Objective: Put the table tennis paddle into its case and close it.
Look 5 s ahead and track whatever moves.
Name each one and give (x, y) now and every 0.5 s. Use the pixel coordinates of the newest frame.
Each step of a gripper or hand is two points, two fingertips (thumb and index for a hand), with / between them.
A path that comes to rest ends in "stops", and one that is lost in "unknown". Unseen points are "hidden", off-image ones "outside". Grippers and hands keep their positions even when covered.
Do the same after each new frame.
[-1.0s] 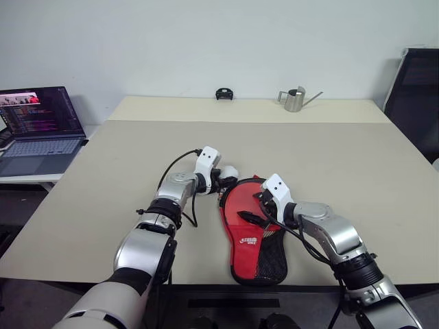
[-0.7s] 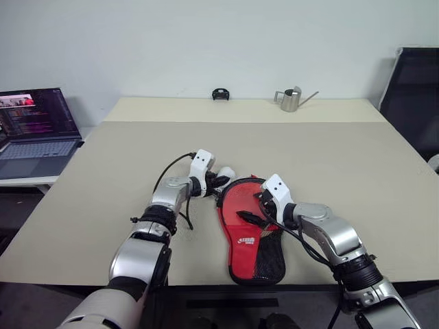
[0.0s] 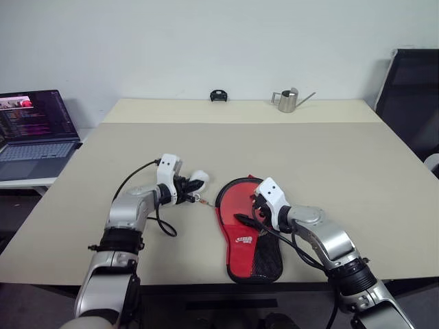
red and black paddle case: (250, 229) (250, 229) (252, 230) (256, 231) (259, 232) stops
white plush zipper charm: (198, 181) (218, 170) (229, 171) (246, 160) hidden hidden hidden hidden (280, 175) stops
white VR controller: hidden hidden hidden hidden (40, 123) (61, 146) (57, 183) hidden hidden hidden hidden
left gripper: (204, 182)/(199, 179) (222, 173)/(219, 169) (231, 173)/(228, 169) (249, 164)/(246, 160) (266, 158)/(263, 154) (286, 164)/(283, 160) (289, 178)/(286, 172) (276, 170)/(265, 157) (261, 164)/(245, 148) (258, 187)/(244, 166) (255, 211)/(243, 184)
right gripper: (233, 215)/(250, 197) (228, 219)/(246, 199) (229, 219)/(246, 199) (232, 221)/(251, 204) (234, 224)/(253, 207) (237, 225)/(256, 208) (237, 225)/(256, 208) (235, 225)/(254, 207) (238, 222)/(256, 204) (259, 211)/(277, 194) (280, 200)/(297, 184)
human hand: outside outside outside outside (42, 92)/(47, 101) (63, 125)/(95, 145) (74, 162)/(99, 178) outside outside outside outside

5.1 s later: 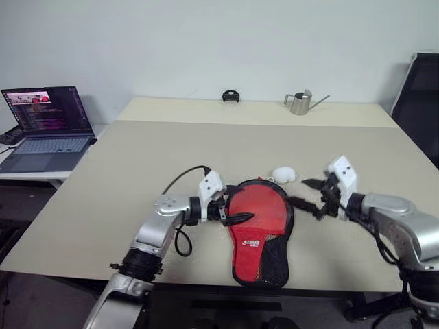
white plush zipper charm: (283, 175) (281, 174) (278, 174) (279, 174) (295, 181) (314, 197) (330, 239) (323, 287) (308, 315) (288, 309) (283, 304)
left gripper: (254, 215)/(243, 188) (261, 216)/(250, 191) (260, 222)/(249, 196) (260, 226)/(250, 200) (261, 229)/(252, 202) (261, 231)/(253, 204) (263, 233)/(255, 206) (264, 235)/(257, 208) stops
right gripper: (284, 198)/(301, 182) (279, 165)/(299, 157) (268, 172)/(282, 158) (269, 174)/(277, 164) (284, 180)/(291, 172) (303, 195)/(310, 188) (317, 240)/(322, 232) (307, 295)/(312, 284) (294, 328)/(299, 316) (289, 328)/(288, 309) (293, 288)/(292, 259)

